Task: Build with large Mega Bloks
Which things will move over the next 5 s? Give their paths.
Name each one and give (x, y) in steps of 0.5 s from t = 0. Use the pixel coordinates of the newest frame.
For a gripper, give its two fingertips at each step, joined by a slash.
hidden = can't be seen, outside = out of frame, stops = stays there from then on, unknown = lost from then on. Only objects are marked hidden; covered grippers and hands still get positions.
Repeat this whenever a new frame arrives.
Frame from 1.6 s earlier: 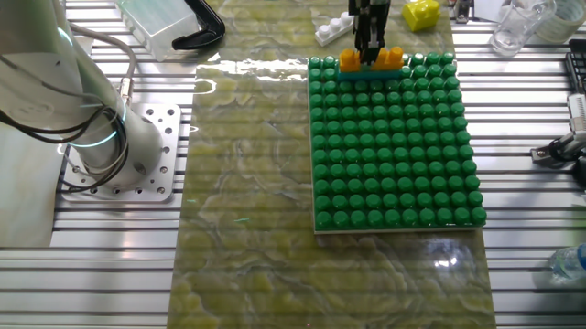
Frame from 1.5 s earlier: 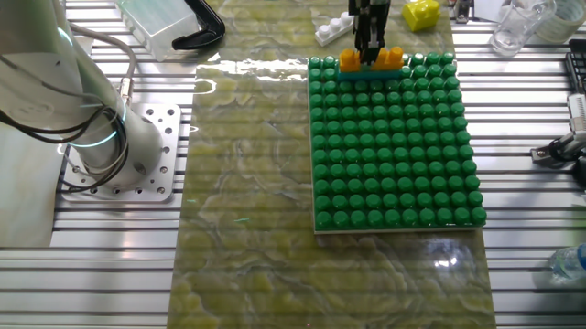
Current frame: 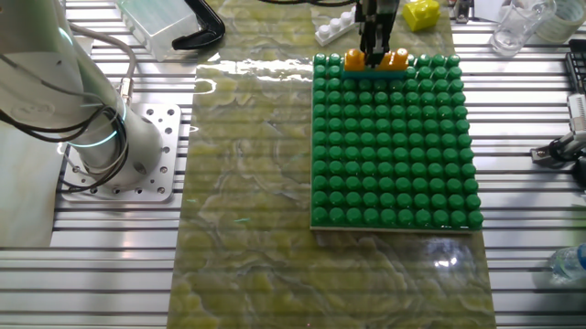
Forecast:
gripper: (368, 56)/(369, 67) (369, 56)/(370, 67) (369, 56)/(370, 66) (370, 56)/(372, 66) (370, 55)/(372, 66) (368, 59)/(371, 73) (369, 53)/(372, 68) (379, 32)/(382, 47) (385, 42)/(387, 51) (389, 53)/(389, 53) (391, 51)/(391, 51)

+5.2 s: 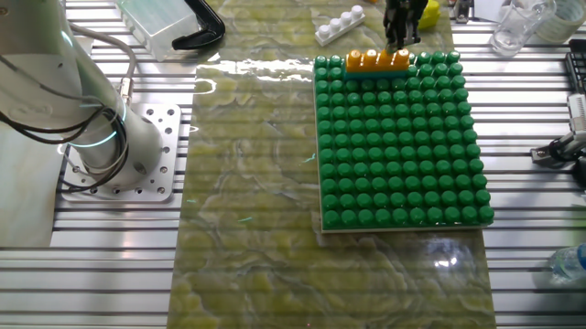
gripper: (390, 51)/(390, 51) (382, 32)/(382, 32) (381, 17)/(381, 17) (373, 6)/(373, 6) (357, 10)/(360, 14) (341, 12)/(351, 25) (337, 10)/(349, 24) (336, 9)/(350, 26) (330, 5)/(346, 21) (325, 7)/(340, 22) (326, 14)/(341, 29)

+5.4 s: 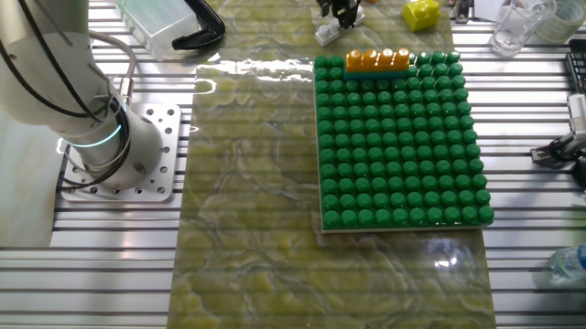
white four-stud block: (340, 27) (339, 26) (338, 26) (336, 21) (336, 16) (335, 13) (334, 9) (333, 5) (347, 3) (367, 10) (389, 32)
gripper: (326, 18)/(342, 33) (330, 22)/(341, 33) (331, 22)/(341, 32) (332, 17)/(339, 24) (332, 15)/(339, 22) (327, 6)/(333, 15) (329, 1)/(333, 10) (330, 0)/(333, 10) outside/(338, 9) (378, 8)/(380, 18) (385, 32)/(387, 43)

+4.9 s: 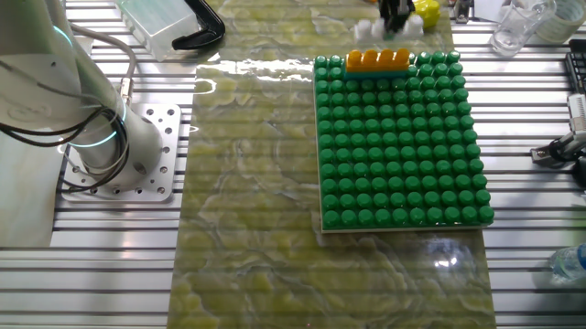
white four-stud block: (389, 29) (387, 42) (382, 50) stops
gripper: (386, 30)/(388, 40) (386, 37)/(387, 48) (377, 45)/(379, 56) (378, 44)/(380, 55) (375, 47)/(377, 57) (376, 48)/(378, 58) (375, 47)/(377, 57) (375, 48)/(378, 58) (377, 49)/(379, 59) (379, 44)/(382, 58) (379, 25)/(384, 49)

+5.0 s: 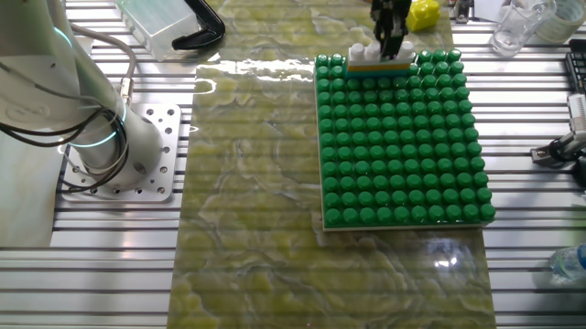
gripper: (379, 25)/(384, 49) (385, 31)/(387, 40) (387, 44)/(387, 44) (387, 49)/(387, 49) (390, 47)/(390, 47) (390, 48)/(390, 48) (384, 46)/(384, 46) (372, 47)/(372, 47) (367, 46)/(367, 46) stops

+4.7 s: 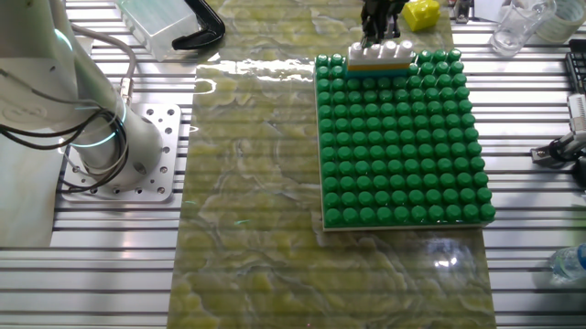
gripper: (366, 46)/(366, 46) (371, 36)/(371, 36) (387, 17)/(387, 17) outside outside outside outside outside outside outside outside

